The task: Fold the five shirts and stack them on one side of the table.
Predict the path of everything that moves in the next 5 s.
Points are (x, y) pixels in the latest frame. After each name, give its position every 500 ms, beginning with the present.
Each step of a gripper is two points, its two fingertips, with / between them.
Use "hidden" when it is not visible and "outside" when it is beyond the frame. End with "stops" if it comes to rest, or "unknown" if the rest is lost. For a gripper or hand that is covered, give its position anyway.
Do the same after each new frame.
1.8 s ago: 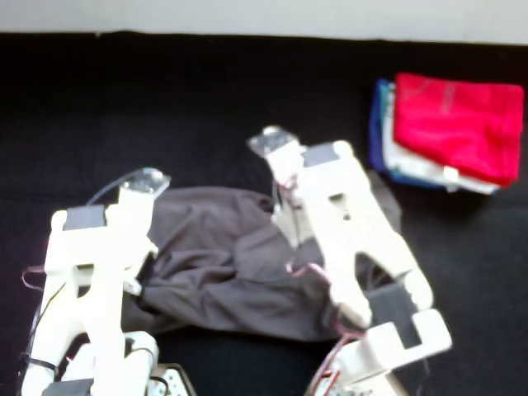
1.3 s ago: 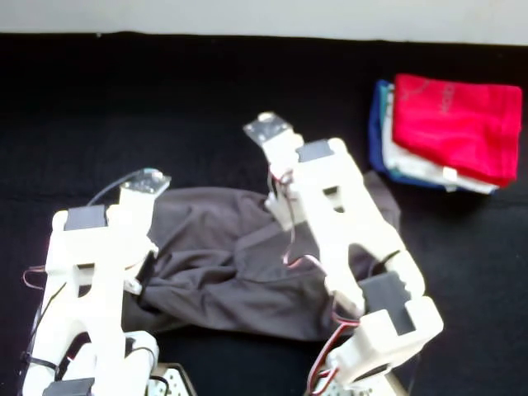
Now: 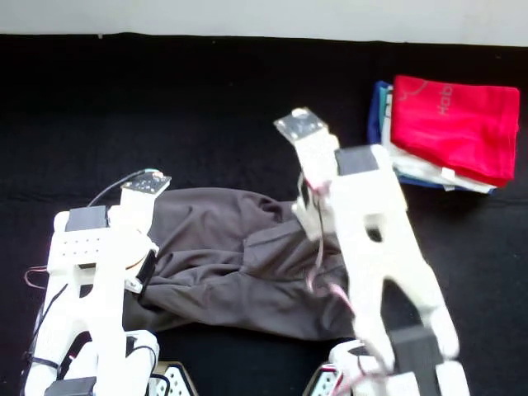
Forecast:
dark gray printed T-shirt: (260, 258) (260, 258) (260, 258) (257, 252) (255, 248) (259, 249) stops
left gripper: (137, 298)/(129, 297) (137, 298)/(129, 297) (137, 298)/(129, 297) (135, 275)/(126, 274) (135, 255)/(123, 254) (147, 249)/(121, 246) (159, 243)/(118, 238) (145, 228)/(106, 226) (131, 213)/(95, 215) (138, 226)/(102, 226) (145, 232)/(113, 231)
right gripper: (323, 236)/(332, 232) (316, 280)/(332, 274) (311, 268)/(328, 261) (330, 231)/(343, 226) (348, 206)/(358, 203) (358, 228)/(368, 224) (369, 249)/(379, 246) (366, 254)/(376, 251) (364, 259)/(373, 256) (362, 255)/(372, 252) (361, 254)/(371, 251)

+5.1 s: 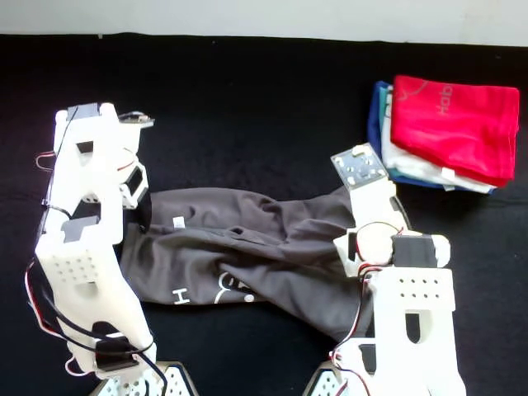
dark gray printed T-shirt: (262, 251) (262, 250) (249, 231) (237, 212) (224, 193) (228, 216) (228, 217) (228, 218) (228, 219) (230, 217) (235, 206)
left gripper: (146, 233)/(115, 231) (140, 233)/(131, 232) (109, 217)/(100, 216) (78, 201)/(69, 200) (47, 185)/(38, 185) (98, 242)/(86, 240) (110, 255)/(79, 252) (111, 267)/(83, 262) (112, 278)/(91, 272) (108, 276)/(94, 271) (90, 239)/(80, 238)
right gripper: (361, 254)/(371, 251) (361, 254)/(371, 251) (356, 209)/(367, 206) (351, 163)/(362, 161) (346, 118)/(357, 116) (323, 151)/(333, 148) (323, 152)/(332, 148) (323, 152)/(332, 148) (323, 152)/(332, 148) (324, 146)/(334, 143) (328, 125)/(338, 122)

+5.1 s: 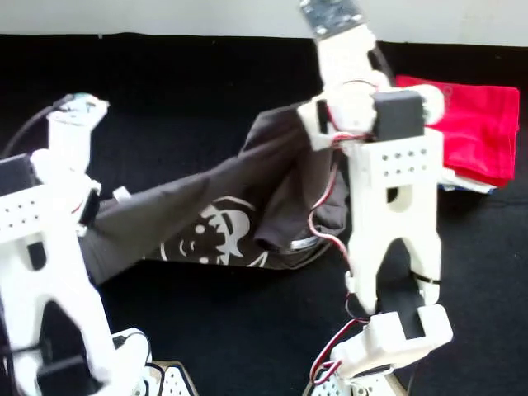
dark gray printed T-shirt: (236, 204) (236, 167) (238, 137) (222, 131) (242, 144) (271, 162) (300, 180) (277, 199) (229, 202) (228, 178) (234, 197)
left gripper: (86, 231)/(77, 231) (62, 177)/(52, 176) (23, 134)/(12, 134) (19, 112)/(7, 112) (13, 131)/(5, 132) (7, 162)/(3, 164) (1, 192)/(0, 195) (26, 175)/(23, 177) (70, 129)/(60, 130) (68, 87)/(59, 87) (80, 136)/(71, 136)
right gripper: (328, 121)/(339, 118) (365, 59)/(377, 57) (390, 27)/(403, 22) (440, 5)/(456, 4) (471, 33)/(483, 33) (497, 74)/(504, 74) (523, 116)/(524, 116) (457, 91)/(461, 90) (338, 57)/(350, 54) (332, 12)/(343, 9) (334, 65)/(345, 62)

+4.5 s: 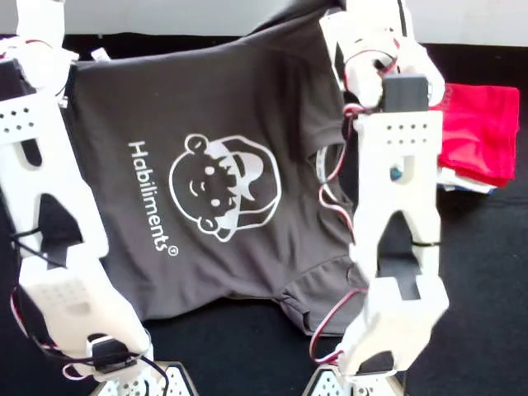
dark gray printed T-shirt: (228, 178) (234, 197) (241, 216) (247, 234) (250, 243) stops
left gripper: (68, 87)/(59, 87) (80, 136)/(71, 136) (92, 186)/(83, 185) (104, 236)/(95, 234) (115, 277)/(106, 275) (121, 290)/(110, 287) (122, 293)/(102, 288) (125, 291)/(98, 284) (103, 265)/(72, 261) (121, 235)/(89, 233) (127, 215)/(113, 213)
right gripper: (332, 12)/(343, 9) (334, 65)/(345, 62) (336, 119)/(346, 116) (341, 176)/(351, 173) (356, 239)/(366, 235) (363, 258)/(375, 253) (364, 259)/(383, 250) (367, 263)/(390, 252) (357, 262)/(384, 250) (334, 226)/(362, 215) (319, 220)/(340, 211)

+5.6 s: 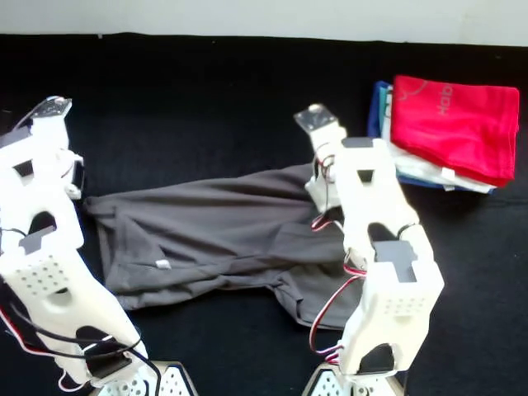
dark gray printed T-shirt: (242, 239) (242, 239) (242, 239) (242, 239) (242, 239) (242, 239) (240, 240) (238, 241) (238, 241) (238, 241) (236, 223)
left gripper: (85, 205)/(76, 205) (90, 195)/(70, 197) (103, 201)/(74, 203) (131, 269)/(103, 265) (110, 297)/(87, 297) (126, 284)/(99, 284) (125, 299)/(106, 297) (107, 301)/(92, 300) (105, 268)/(79, 269) (113, 239)/(92, 238) (115, 207)/(104, 205)
right gripper: (327, 216)/(338, 211) (315, 196)/(335, 188) (304, 179)/(332, 169) (301, 177)/(328, 167) (301, 177)/(328, 167) (301, 177)/(328, 167) (301, 180)/(328, 170) (300, 180)/(327, 170) (299, 185)/(325, 175) (302, 193)/(321, 186) (305, 183)/(316, 180)

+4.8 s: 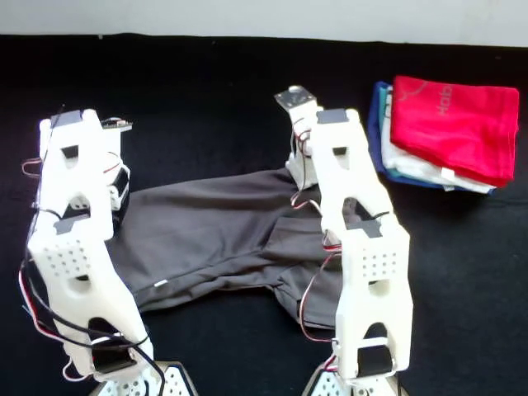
dark gray printed T-shirt: (238, 241) (233, 196) stops
left gripper: (116, 229)/(104, 226) (113, 174)/(104, 173) (114, 190)/(96, 188) (117, 206)/(92, 204) (124, 222)/(104, 220) (126, 229)/(109, 226) stops
right gripper: (307, 196)/(318, 191) (303, 165)/(313, 162) (300, 156)/(319, 149) (295, 155)/(320, 145) (279, 182)/(302, 173) (282, 193)/(302, 186) (300, 193)/(315, 187) (317, 192)/(327, 188) (317, 198)/(330, 192) (314, 204)/(330, 198) (310, 211)/(330, 203)

